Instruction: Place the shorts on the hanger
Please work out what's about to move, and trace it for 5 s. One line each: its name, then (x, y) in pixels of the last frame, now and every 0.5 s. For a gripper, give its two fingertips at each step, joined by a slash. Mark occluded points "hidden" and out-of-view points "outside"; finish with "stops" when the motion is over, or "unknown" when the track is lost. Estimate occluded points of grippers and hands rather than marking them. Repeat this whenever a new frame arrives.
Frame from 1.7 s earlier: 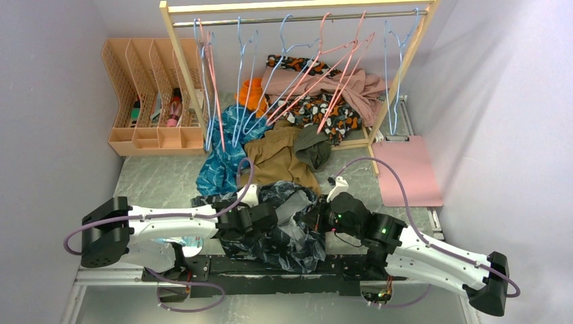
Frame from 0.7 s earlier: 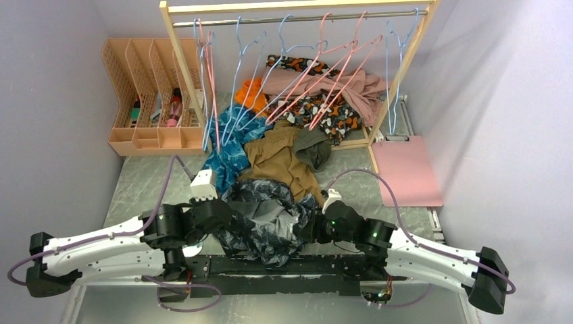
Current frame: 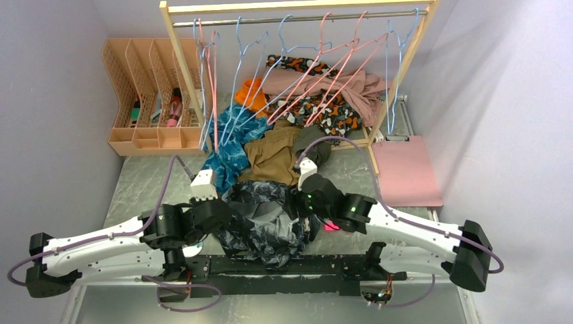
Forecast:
dark patterned shorts: (265, 223) (265, 222) (265, 222) (264, 222) (262, 208) (270, 214) (271, 217) (268, 218) stops
robot's left gripper: (227, 209)/(228, 209) (233, 205)/(233, 205) (233, 206)/(233, 206) (234, 204)/(234, 204) (241, 188)/(242, 188) (253, 197)/(253, 197) (246, 198)/(258, 197) (259, 234)/(278, 236) (271, 227)/(294, 228) (269, 233)/(275, 233) (257, 229)/(257, 229)
robot's right gripper: (283, 206)/(296, 199) (274, 205)/(287, 195) (272, 199)/(283, 191) (276, 189)/(276, 189) (290, 173)/(290, 173) (321, 182)/(321, 182) (318, 196)/(318, 196) (310, 194)/(310, 194) (310, 195)/(310, 195) (310, 196)/(310, 196) (306, 200)/(309, 200)

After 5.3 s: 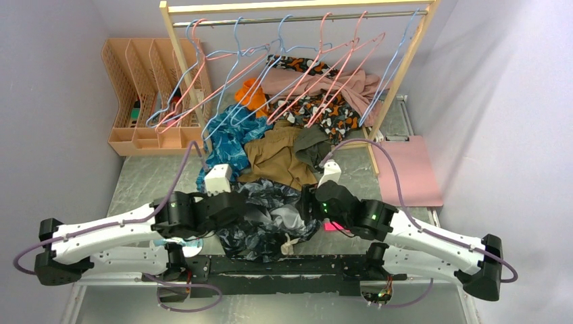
dark patterned shorts: (264, 220) (264, 218) (264, 218) (262, 215) (251, 201) (239, 169) (241, 183) (250, 190) (266, 206) (270, 213) (268, 216)
robot's left gripper: (237, 213)/(238, 213) (228, 219)/(228, 219) (226, 219)/(227, 219) (222, 218)/(222, 218) (195, 175)/(195, 175) (176, 136)/(176, 136) (178, 151)/(178, 151) (142, 96)/(142, 96) (227, 181)/(227, 181) (220, 159)/(221, 159) (220, 205)/(221, 205)
robot's right gripper: (296, 204)/(313, 200) (295, 199)/(314, 194) (299, 204)/(319, 197) (304, 205)/(314, 202) (309, 157)/(310, 157) (315, 146)/(315, 146) (323, 151)/(324, 151) (336, 101)/(336, 101) (308, 177)/(309, 177) (308, 156)/(308, 156) (312, 191)/(312, 191)

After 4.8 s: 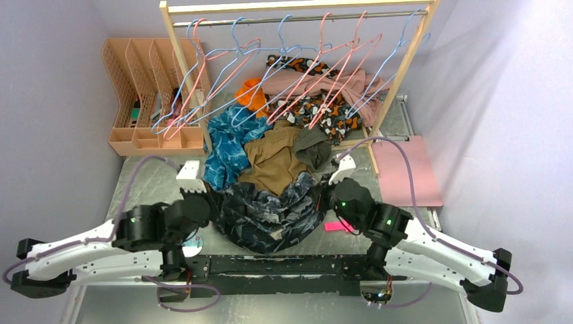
robot's left gripper: (224, 193)/(224, 193) (234, 196)/(234, 196) (227, 203)/(227, 203) (220, 213)/(233, 209) (212, 204)/(234, 196) (201, 196)/(224, 190) (201, 189)/(225, 187) stops
robot's right gripper: (309, 187)/(309, 187) (308, 194)/(308, 194) (319, 196)/(319, 196) (310, 199)/(314, 199) (303, 192)/(320, 193) (313, 136)/(333, 136) (334, 105)/(357, 109) (362, 102)/(380, 111) (363, 80)/(378, 88) (369, 82)/(376, 85) (373, 83)/(374, 84)

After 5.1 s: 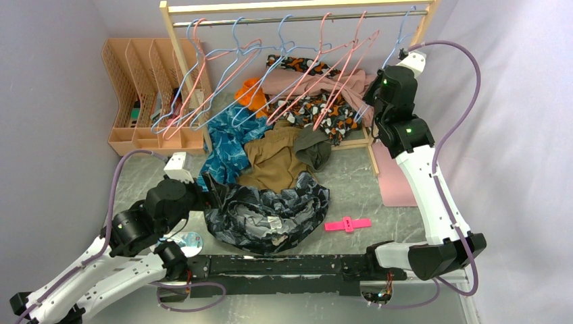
blue wire hanger: (389, 63) (389, 62) (377, 62) (380, 66) (386, 65) (383, 65) (384, 66) stops
robot's right gripper: (373, 83)/(374, 84) (376, 80)/(377, 80) (374, 79)/(375, 79) (375, 89)/(378, 90) (376, 74)/(397, 83) (368, 57)/(390, 68) (378, 60)/(393, 68) (385, 66)/(394, 70) (389, 63)/(389, 63) stops

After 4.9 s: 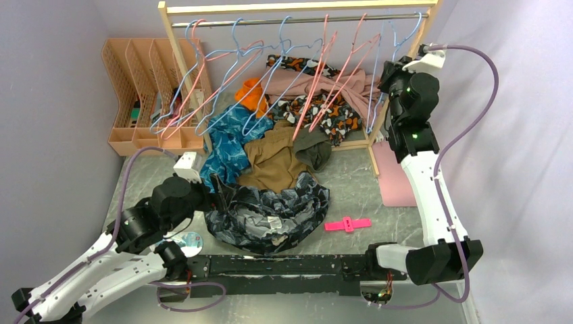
blue wire hanger: (385, 69) (390, 74) (394, 91) (383, 147) (346, 187) (310, 200) (282, 205) (275, 206) stops
robot's left gripper: (210, 188)/(234, 190) (211, 188)/(234, 190) (210, 188)/(234, 190) (202, 186)/(226, 186) (196, 178)/(220, 179) (208, 169)/(230, 182) (249, 186)/(254, 215) (259, 185)/(262, 214) (263, 199)/(263, 204) stops
robot's right gripper: (388, 62)/(388, 62) (391, 60)/(391, 60) (398, 88)/(398, 88) (385, 141)/(386, 141) (341, 183)/(341, 183) (319, 199)/(319, 199) (301, 199)/(301, 199) (293, 202)/(293, 202) (291, 202)/(291, 202) (294, 207)/(291, 187) (278, 200)/(276, 186)

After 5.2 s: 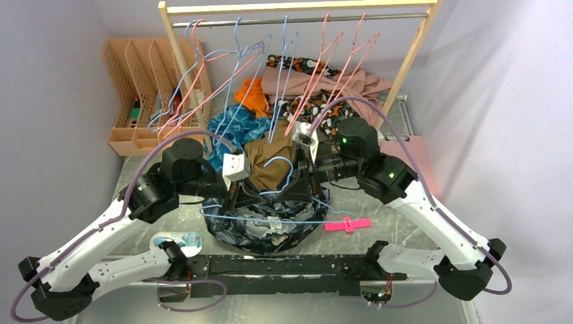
dark patterned shorts: (268, 217) (268, 217) (268, 217) (268, 217) (268, 217) (267, 217) (266, 218) (263, 215) (260, 212) (257, 209) (251, 199)
blue wire hanger: (278, 202) (287, 206) (301, 213) (311, 218) (310, 220) (294, 215) (278, 211) (275, 210) (272, 209) (269, 209) (273, 205)
robot's left gripper: (265, 200)/(265, 200) (262, 184)/(264, 210) (231, 186)/(248, 199) (221, 212)/(243, 210) (226, 214)/(238, 213) (234, 205)/(234, 205) (237, 197)/(238, 196) (237, 191)/(238, 191) (242, 189)/(242, 189) (228, 170)/(246, 176) (202, 178)/(217, 185)
robot's right gripper: (276, 198)/(276, 188) (279, 188)/(279, 188) (296, 198)/(296, 198) (308, 201)/(308, 201) (307, 205)/(307, 205) (298, 205)/(298, 205) (285, 198)/(285, 198) (265, 200)/(265, 200) (254, 198)/(254, 198) (264, 191)/(264, 190) (292, 188)/(293, 187)

